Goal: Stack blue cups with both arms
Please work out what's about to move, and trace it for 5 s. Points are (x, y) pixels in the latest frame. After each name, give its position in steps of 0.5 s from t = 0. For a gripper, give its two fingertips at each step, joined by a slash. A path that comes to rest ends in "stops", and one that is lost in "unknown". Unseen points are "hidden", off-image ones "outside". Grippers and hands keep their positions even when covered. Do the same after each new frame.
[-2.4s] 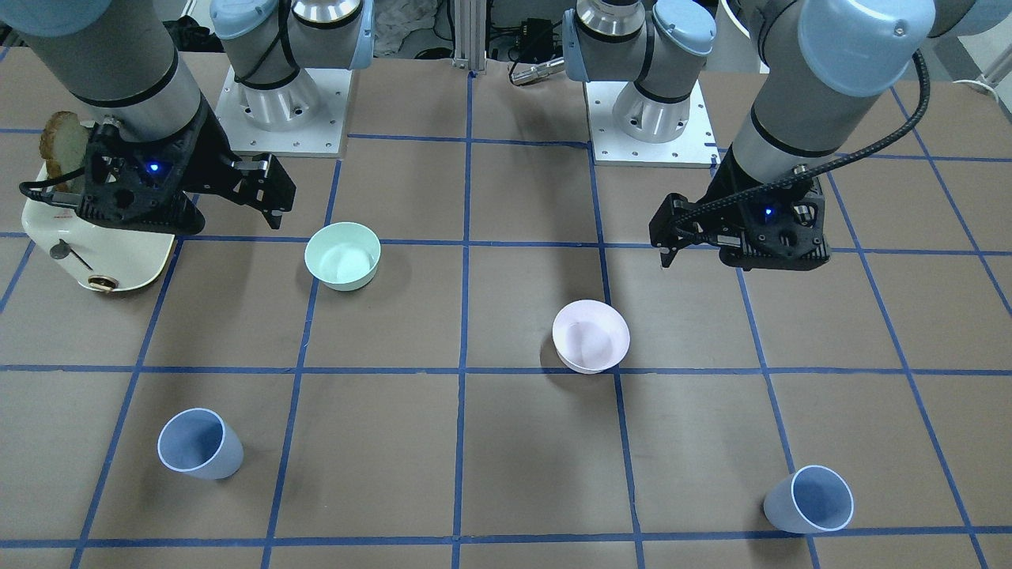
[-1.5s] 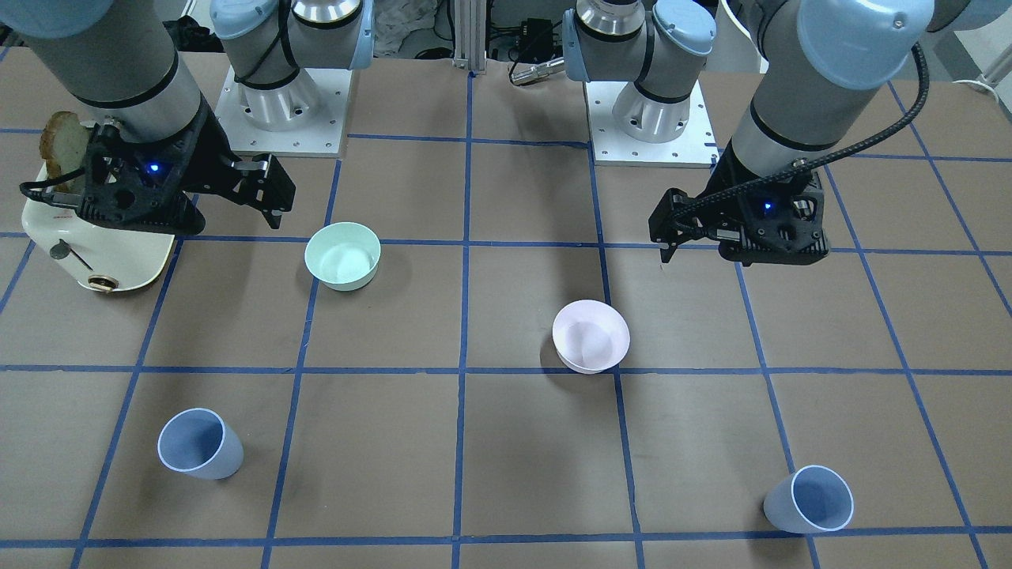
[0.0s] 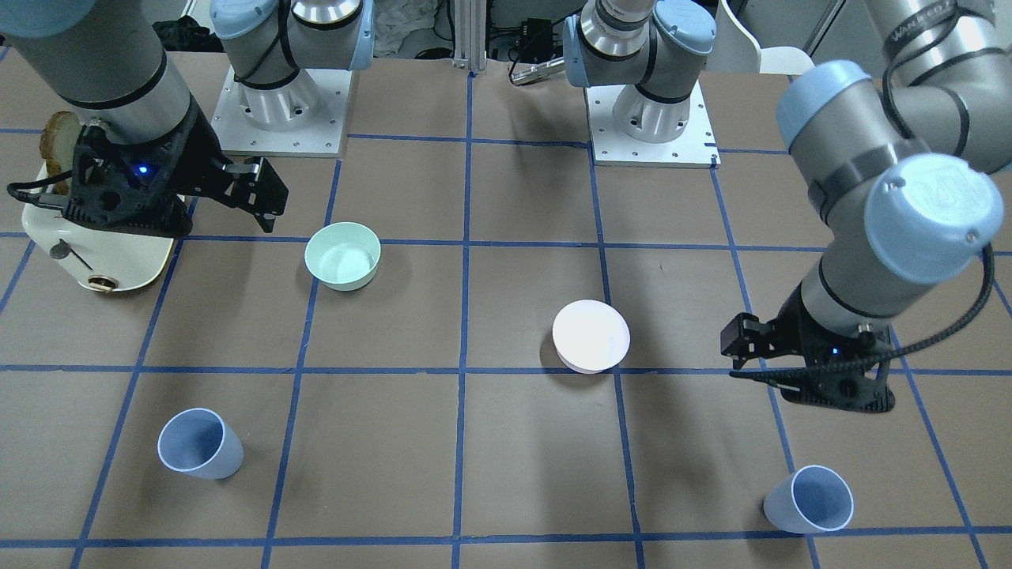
blue cup: (201, 444) (201, 444) (201, 444) (201, 444) (201, 444) (201, 441) (201, 430) (200, 420) (191, 407) (182, 394) (173, 381)
blue cup: (810, 499) (810, 499) (810, 499) (810, 499) (810, 499) (776, 498) (657, 491) (545, 485) (511, 486) (477, 486) (444, 487)
robot's left gripper: (813, 369)/(737, 360) (821, 451)/(747, 438) (828, 483)/(756, 470) (820, 492)/(755, 480) (793, 490)/(777, 488) (758, 488)/(754, 487) (644, 479)/(640, 479) (518, 475)/(514, 475) (454, 475)/(450, 475) (430, 475)/(427, 475) (452, 474)/(406, 478)
robot's right gripper: (268, 227)/(187, 219) (180, 266)/(102, 249) (119, 387)/(39, 376) (157, 430)/(83, 425) (186, 431)/(114, 431) (204, 431)/(142, 431) (198, 429)/(183, 429) (180, 423)/(176, 423) (157, 389)/(153, 389) stops

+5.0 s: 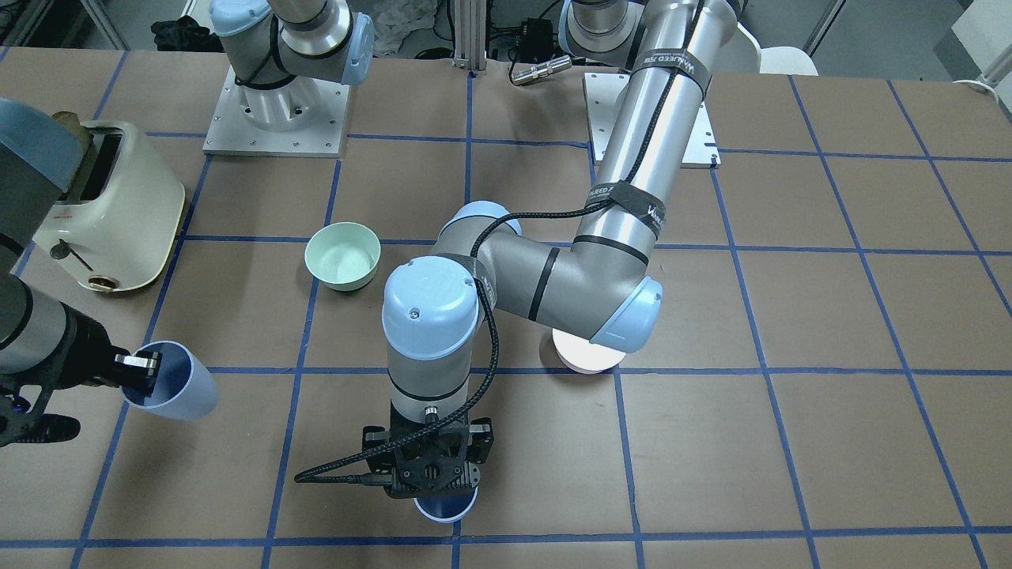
blue cup: (172, 381) (196, 391) (226, 400) (363, 403) (398, 432) (427, 463) (433, 468) (438, 473) stops
robot's left gripper: (452, 475)/(407, 478) (507, 434)/(429, 443) (643, 289)/(560, 293) (702, 229)/(628, 228) (710, 246)/(637, 242) (710, 224)/(635, 220) (697, 202)/(621, 194) (697, 201)/(622, 193) (698, 186)/(625, 180) stops
robot's right gripper: (151, 385)/(148, 385) (125, 397)/(121, 397) (207, 402)/(203, 402) (337, 401)/(333, 400) (389, 448)/(385, 447) (400, 462)/(396, 461) (409, 460)/(406, 459) (411, 462)/(407, 461) (422, 467)/(395, 462) (421, 459)/(353, 448) (258, 404)/(177, 389)

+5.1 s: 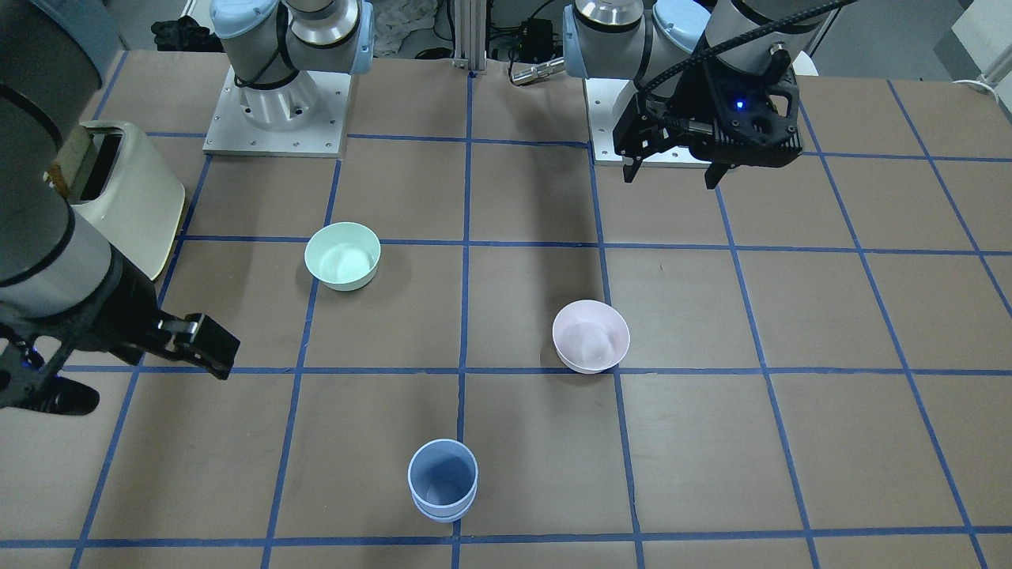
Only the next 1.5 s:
robot's right gripper: (232, 375)/(151, 361) (224, 290)/(147, 277) (228, 241)/(150, 228) (246, 229)/(166, 218)

